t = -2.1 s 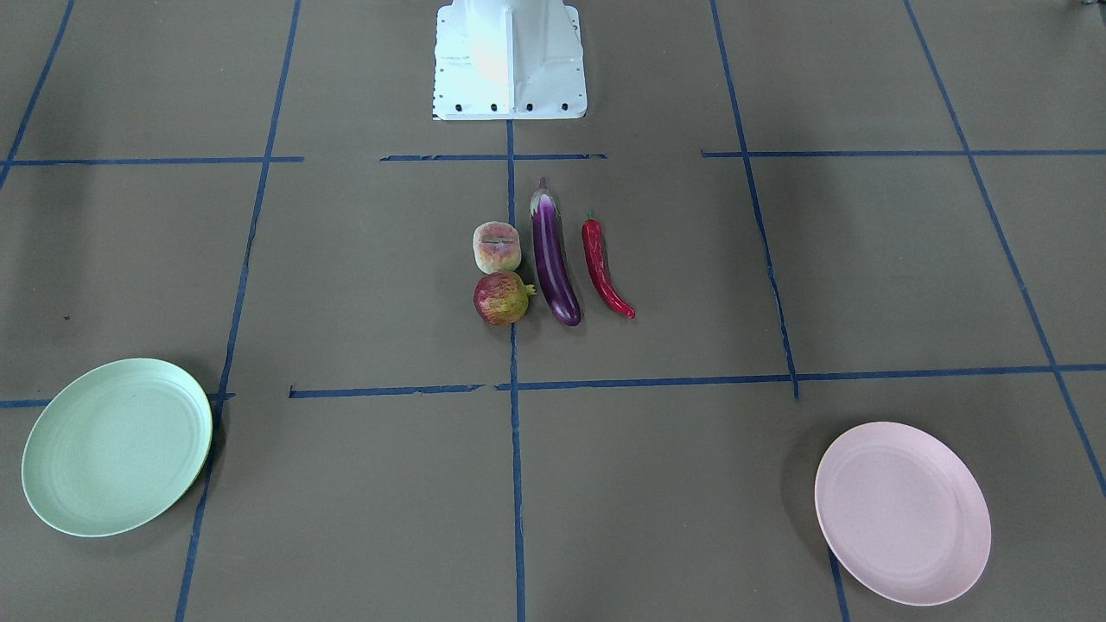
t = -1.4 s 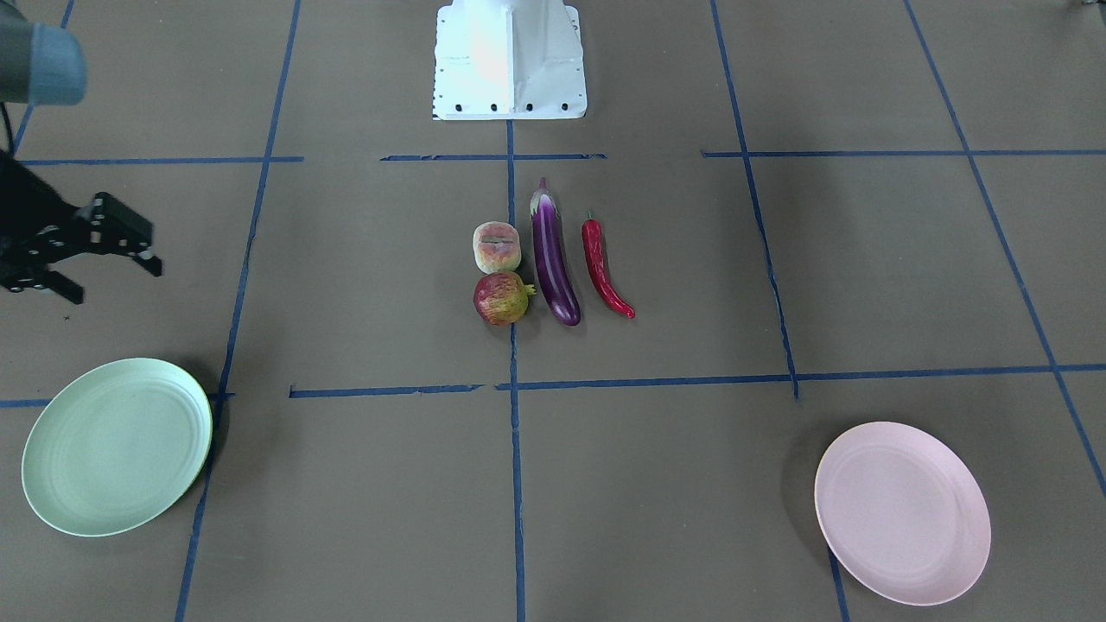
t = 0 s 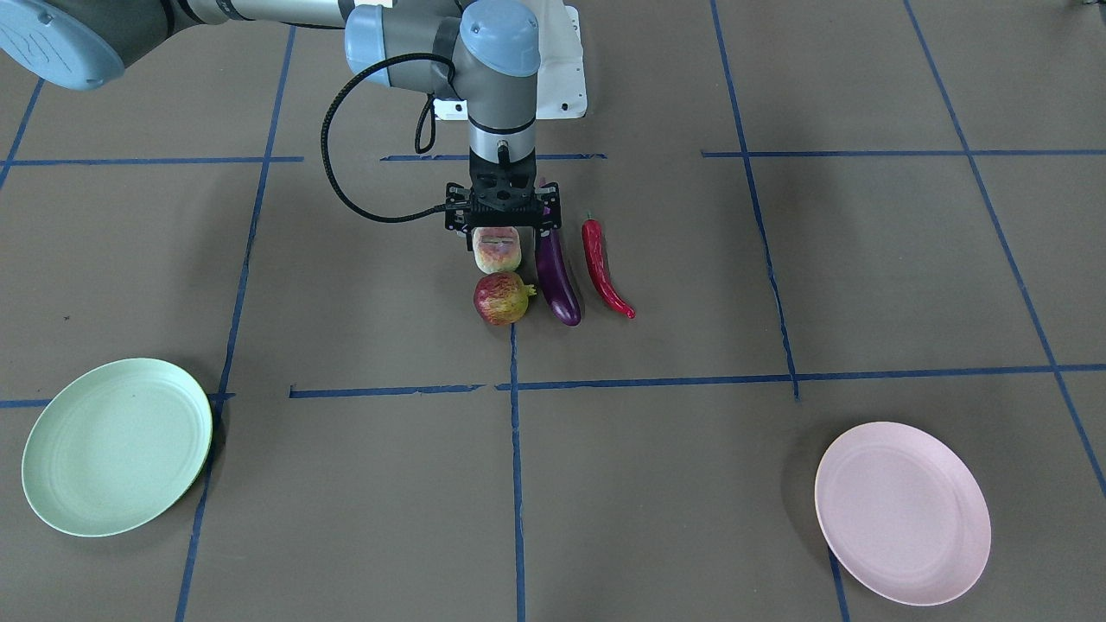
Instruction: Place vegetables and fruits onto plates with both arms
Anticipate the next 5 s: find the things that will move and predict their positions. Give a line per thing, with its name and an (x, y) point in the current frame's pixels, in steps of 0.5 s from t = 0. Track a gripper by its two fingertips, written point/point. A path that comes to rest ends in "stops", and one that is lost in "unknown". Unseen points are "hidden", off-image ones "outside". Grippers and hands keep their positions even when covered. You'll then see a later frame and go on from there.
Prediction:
pale pink peach: (498, 247) (498, 247) (483, 245) (458, 240) (309, 309) (150, 383) (103, 403) (105, 398) stops
robot's right gripper: (535, 249)/(474, 250) (527, 252)/(469, 252) (525, 249)/(482, 249) (488, 238)/(437, 239) (290, 327)/(232, 339) (149, 399)/(92, 417) (128, 393)/(64, 412) (185, 394)/(106, 416) (393, 357)/(321, 369) (530, 311)/(462, 316) (541, 299)/(478, 305)

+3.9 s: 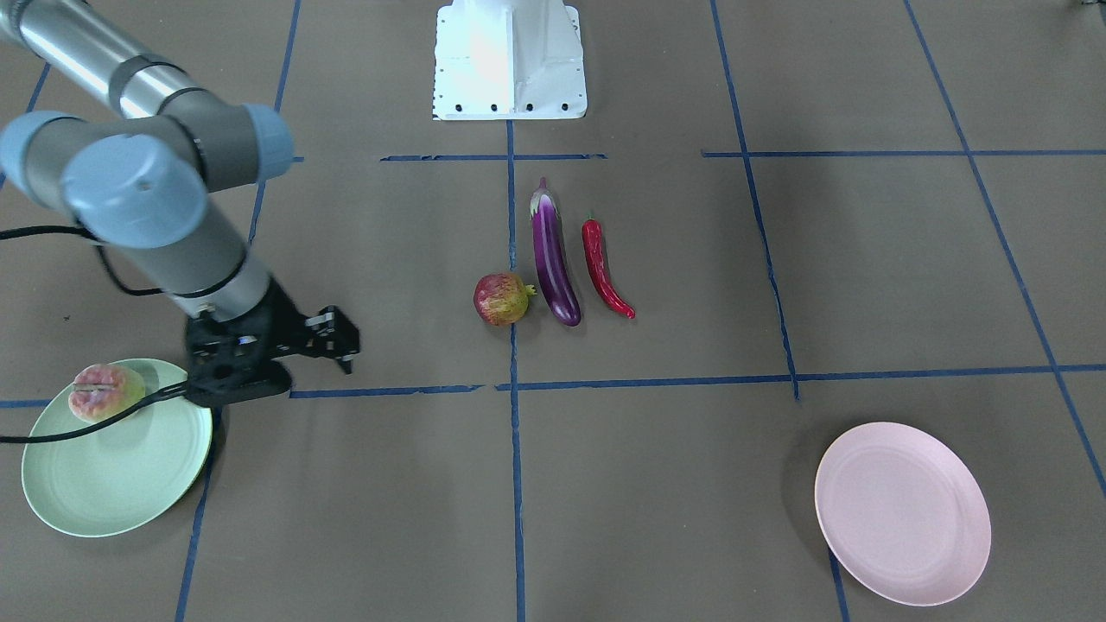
red-green pomegranate: (503, 299) (503, 299) (503, 299) (503, 299) (502, 299) (502, 300) (381, 351) (205, 423) (126, 464) (83, 490) (76, 478)
robot's right gripper: (351, 368)/(277, 382) (518, 314)/(450, 320) (543, 301)/(478, 306) (527, 297)/(465, 301) (527, 294)/(468, 298) (524, 295)/(474, 298) (489, 333)/(434, 337) (254, 421)/(187, 436) (150, 424)/(72, 447) (141, 427)/(55, 451) (2, 428)/outside

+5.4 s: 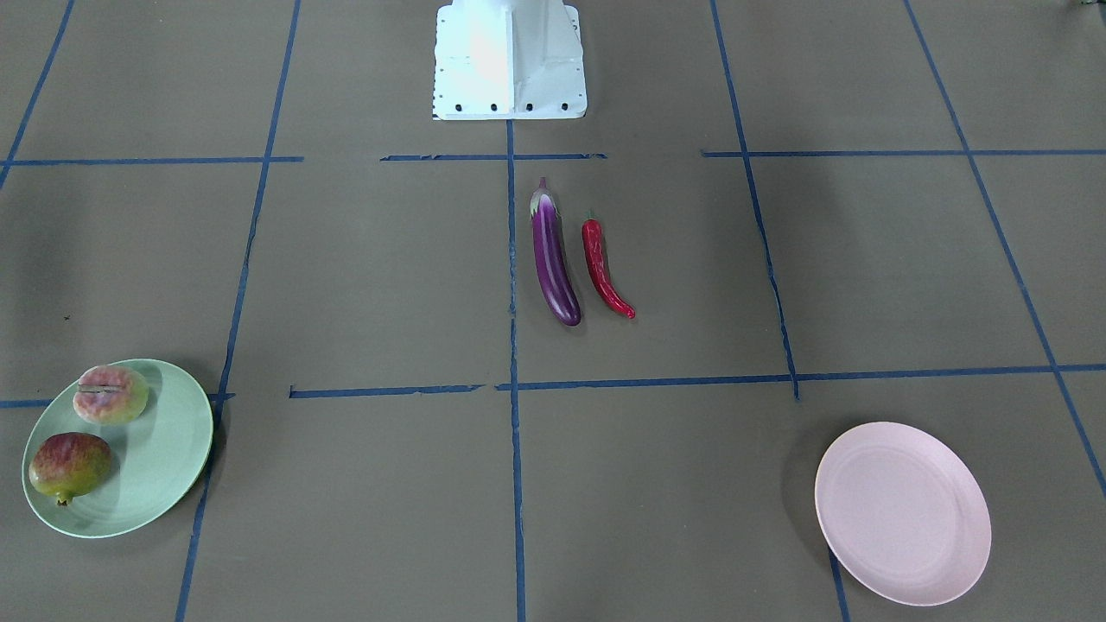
purple eggplant: (551, 257) (551, 257) (551, 257) (551, 257) (551, 257) (551, 257) (580, 291) (623, 341) (766, 425) (891, 489) (883, 490)
robot's left gripper: outside outside/(1104, 244) (915, 296)/(844, 280) (688, 276)/(626, 276) (584, 269)/(524, 274) (570, 276)/(518, 281) (551, 283)/(527, 285) (631, 365)/(610, 370) (842, 492)/(818, 497) (909, 517)/(880, 522) (912, 490)/(838, 497)

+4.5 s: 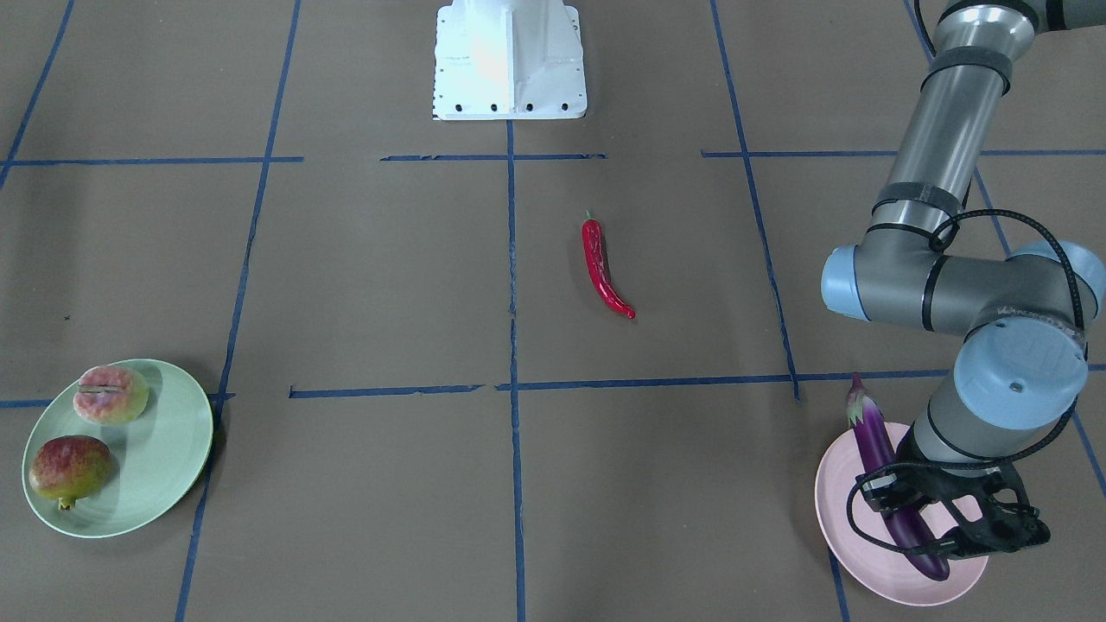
purple eggplant: (892, 489) (883, 490) (875, 490) (866, 491) stops
red chili pepper: (601, 270) (601, 270) (601, 270) (601, 270) (612, 278) (623, 288) (690, 333) (840, 429) (961, 510) (949, 518) (938, 527)
robot's left gripper: (908, 518)/(881, 522) (915, 494)/(841, 501) (773, 389)/(709, 396) (649, 272)/(590, 277) (617, 232)/(563, 236) (598, 240)/(582, 241) (647, 286)/(631, 292) (799, 384)/(784, 394) (938, 470)/(920, 478) (969, 474)/(913, 494) (1051, 450)/(983, 454)

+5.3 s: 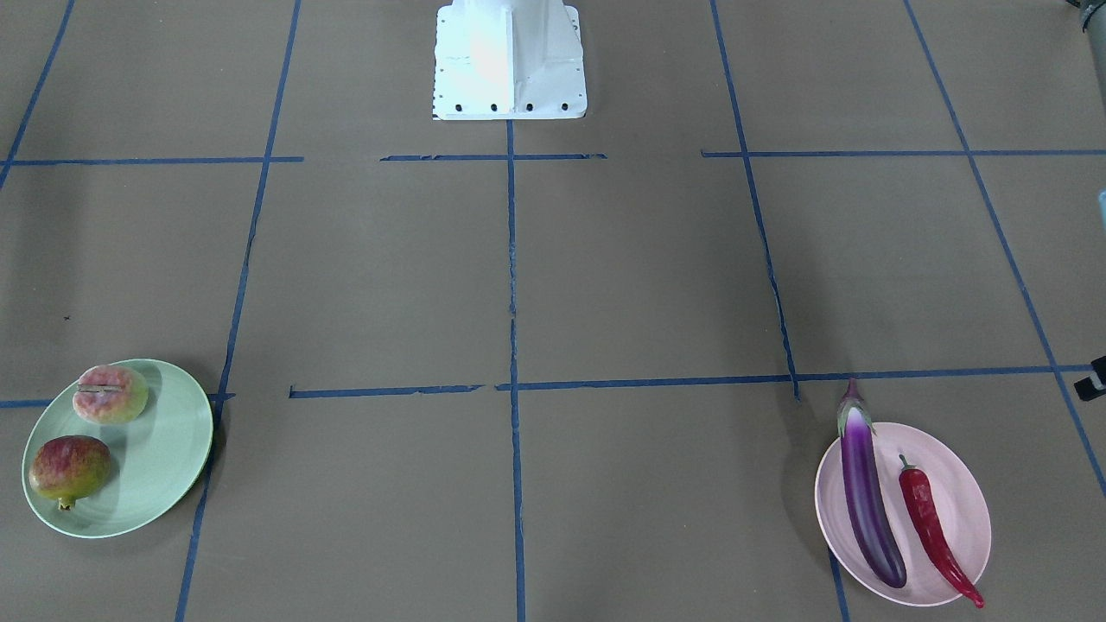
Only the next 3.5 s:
robot's left gripper: outside/(1080, 403) outside outside outside stops

